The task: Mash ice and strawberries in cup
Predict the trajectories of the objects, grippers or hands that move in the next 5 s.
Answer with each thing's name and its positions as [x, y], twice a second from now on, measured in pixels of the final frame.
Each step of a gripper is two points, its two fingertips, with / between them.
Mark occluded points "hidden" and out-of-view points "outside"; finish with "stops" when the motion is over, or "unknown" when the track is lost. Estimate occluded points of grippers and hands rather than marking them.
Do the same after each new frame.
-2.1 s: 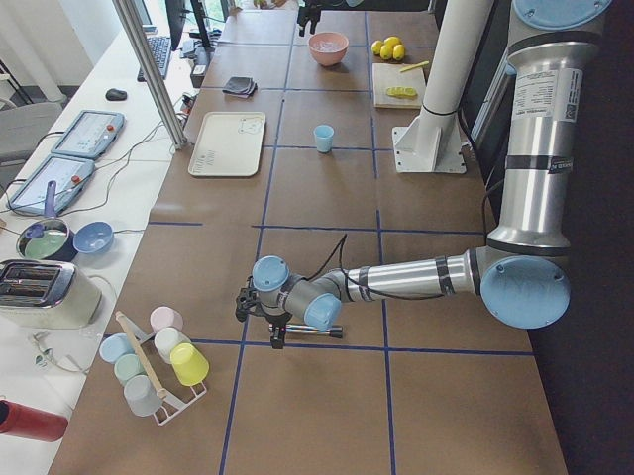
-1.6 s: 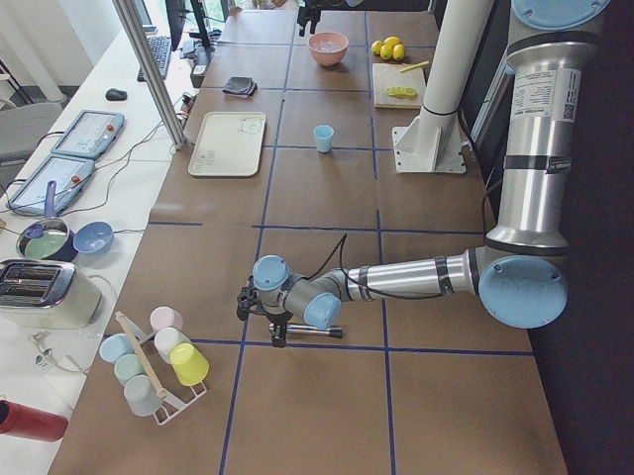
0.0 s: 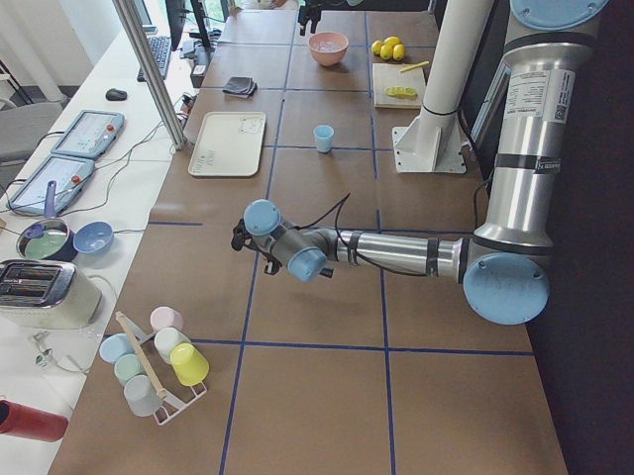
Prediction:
steel muddler with black tip: [296, 264] [298, 196] [301, 127] [305, 107] [311, 102] [316, 100] [318, 103] [319, 108] [320, 113] [321, 116] [322, 108]
robot's left gripper: [283, 277]/[285, 269] [274, 184]/[278, 177] [284, 109]/[291, 104] [298, 85]/[305, 81] [309, 81]/[316, 78] [309, 87]/[315, 85] [312, 90]/[319, 88] [312, 96]/[318, 94] [314, 101]/[320, 99] [315, 104]/[321, 102] [316, 97]/[322, 94]

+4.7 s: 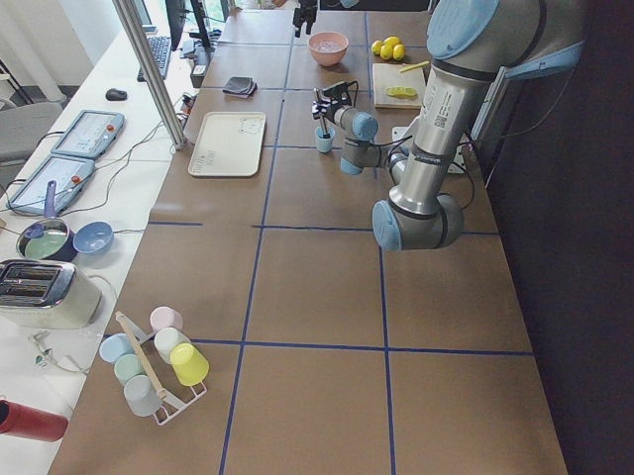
steel muddler with black tip: [321, 117] [322, 105] [316, 104] [300, 123] [277, 158] [278, 218] [288, 261] [299, 289] [306, 308] [307, 313] [308, 316]
robot's left gripper: [315, 104]/[321, 101] [316, 91]/[323, 88] [307, 87]/[314, 84] [283, 118]/[289, 114] [260, 152]/[265, 148] [255, 211]/[259, 205] [276, 278]/[277, 272] [285, 304]/[286, 297] [288, 314]/[289, 307] [289, 319]/[290, 312] [290, 320]/[291, 313]

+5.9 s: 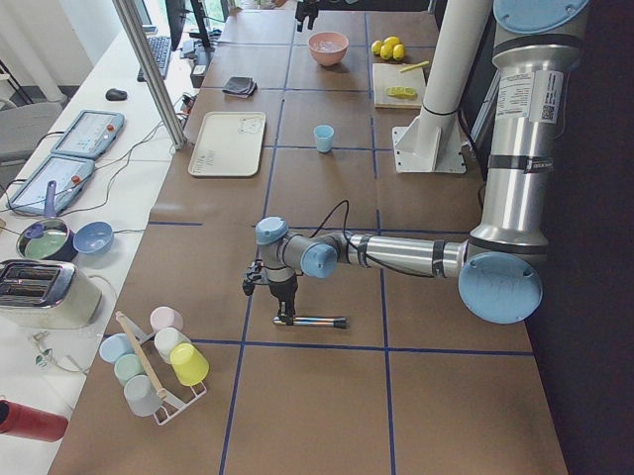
robot's left gripper: [292, 324]/[293, 316] [289, 325]/[292, 308] [284, 306]/[288, 290] [281, 283]/[285, 264] [272, 292]/[277, 269] [270, 313]/[277, 286] [269, 315]/[274, 279] [266, 308]/[272, 273] [271, 312]/[278, 278] [280, 320]/[286, 286] [281, 321]/[287, 287]
robot's right gripper: [299, 34]/[309, 32] [299, 34]/[309, 32] [300, 34]/[310, 32] [304, 33]/[311, 30] [308, 28]/[313, 22] [310, 16]/[313, 11] [318, 14]/[319, 8] [323, 14]/[322, 8] stops

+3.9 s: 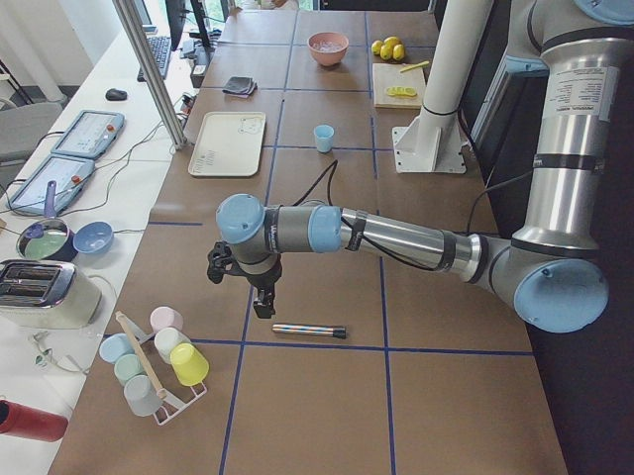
robot's left gripper: [271, 311]/[277, 277] [279, 320]/[285, 286] [281, 321]/[287, 287] [281, 321]/[287, 286] [280, 319]/[287, 285] [280, 318]/[286, 284] [278, 316]/[285, 282] [278, 314]/[285, 281] [277, 318]/[285, 284] [281, 325]/[288, 291] [285, 332]/[294, 297]

